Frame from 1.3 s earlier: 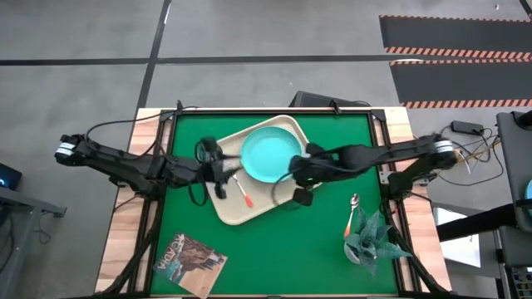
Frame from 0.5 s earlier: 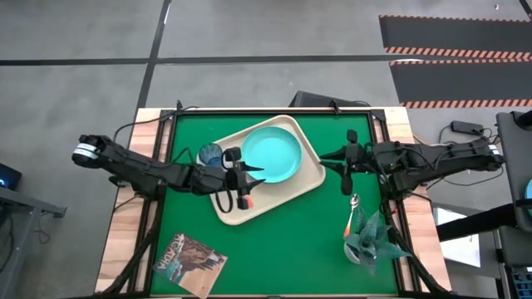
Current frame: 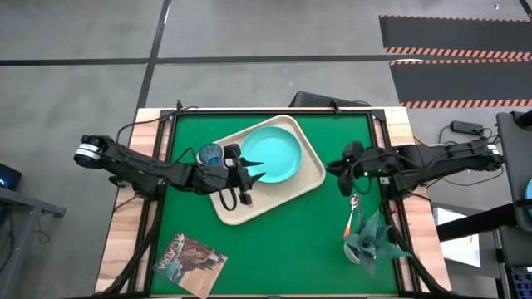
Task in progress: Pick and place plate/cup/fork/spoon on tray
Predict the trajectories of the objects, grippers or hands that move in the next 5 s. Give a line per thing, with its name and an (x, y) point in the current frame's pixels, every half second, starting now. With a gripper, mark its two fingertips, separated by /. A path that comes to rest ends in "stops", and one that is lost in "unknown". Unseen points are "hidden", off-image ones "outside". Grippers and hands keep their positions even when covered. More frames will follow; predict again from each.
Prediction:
spoon with orange handle: (352, 216) (352, 216) (352, 216) (352, 216) (352, 216) (352, 216) (351, 216) (350, 216) (351, 215) (337, 197) (323, 180)
left gripper: (264, 163)/(266, 173) (262, 158)/(264, 167) (259, 153)/(261, 162) (256, 148)/(259, 157) (253, 146)/(256, 154) (251, 145)/(254, 152) (250, 144)/(254, 152) (250, 144)/(254, 152) (250, 144)/(254, 152) (251, 143)/(255, 151) (253, 145)/(258, 153)
right gripper: (326, 164)/(325, 170) (331, 173)/(334, 179) (337, 182)/(342, 187) (342, 191)/(350, 195) (344, 202)/(355, 204) (346, 208)/(357, 210) (347, 208)/(356, 210) (349, 208)/(352, 209) (347, 206)/(350, 206) (333, 187)/(336, 189) (319, 170)/(320, 172)

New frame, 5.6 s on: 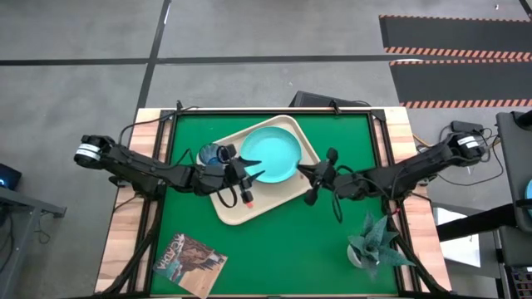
spoon with orange handle: (300, 174) (288, 174) (287, 171) (287, 171) (287, 171) (287, 170) (284, 168) (271, 168) (256, 167) (249, 180) (240, 196)
left gripper: (262, 161)/(265, 170) (276, 162)/(279, 171) (281, 160)/(284, 169) (282, 156)/(285, 165) (285, 156)/(286, 163) (284, 155)/(285, 159) (282, 155)/(284, 158) (269, 152)/(271, 155) (251, 146)/(254, 149) (245, 156)/(248, 160) (236, 174)/(238, 176)
right gripper: (298, 164)/(297, 167) (283, 165)/(283, 168) (282, 161)/(281, 164) (283, 161)/(282, 164) (284, 161)/(282, 164) (286, 159)/(282, 165) (294, 156)/(290, 163) (310, 154)/(306, 161) (325, 151)/(323, 158) (332, 149)/(331, 154) (333, 149)/(332, 154)

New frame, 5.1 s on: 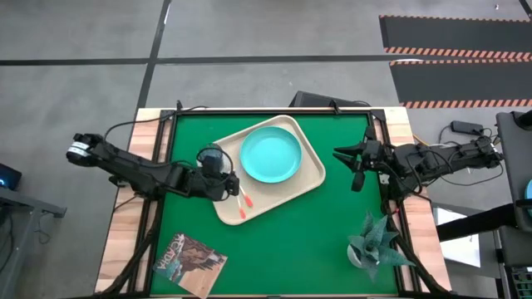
left gripper: (234, 178)/(236, 179) (230, 180)/(232, 182) (226, 181)/(229, 182) (225, 182)/(228, 182) (224, 183)/(229, 182) (224, 183)/(229, 182) (224, 183)/(229, 182) (224, 185)/(231, 182) (225, 189)/(233, 185) (226, 193)/(234, 188) (227, 195)/(235, 190)

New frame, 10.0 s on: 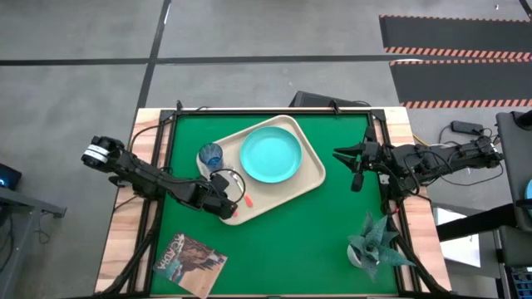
left gripper: (223, 199)/(230, 194) (221, 198)/(229, 193) (223, 197)/(231, 192) (233, 197)/(241, 191) (237, 198)/(245, 193) (239, 197)/(247, 192) (241, 194)/(245, 192) (241, 195)/(245, 193) (239, 197)/(247, 192) (241, 186)/(246, 184) (245, 173)/(245, 174)
right gripper: (333, 149)/(332, 154) (333, 149)/(332, 154) (333, 149)/(332, 154) (333, 149)/(332, 154) (333, 149)/(332, 154) (333, 149)/(332, 154) (333, 149)/(332, 154) (333, 149)/(332, 154) (333, 149)/(332, 154) (322, 154)/(321, 159) (308, 161)/(307, 167)

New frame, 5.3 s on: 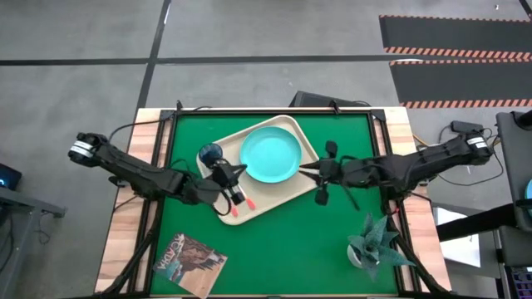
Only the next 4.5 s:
left gripper: (247, 165)/(244, 169) (244, 158)/(243, 161) (241, 153)/(240, 156) (236, 151)/(236, 154) (232, 150)/(232, 152) (231, 149)/(231, 152) (232, 149)/(232, 152) (231, 149)/(231, 152) (233, 162)/(232, 165) (237, 194)/(236, 197)
right gripper: (299, 165)/(298, 171) (274, 175)/(274, 180) (258, 184)/(258, 189) (255, 190)/(256, 195) (252, 196)/(253, 201) (251, 198)/(253, 203) (250, 198)/(251, 203) (253, 192)/(254, 197) (264, 185)/(264, 190) (285, 177)/(285, 180)

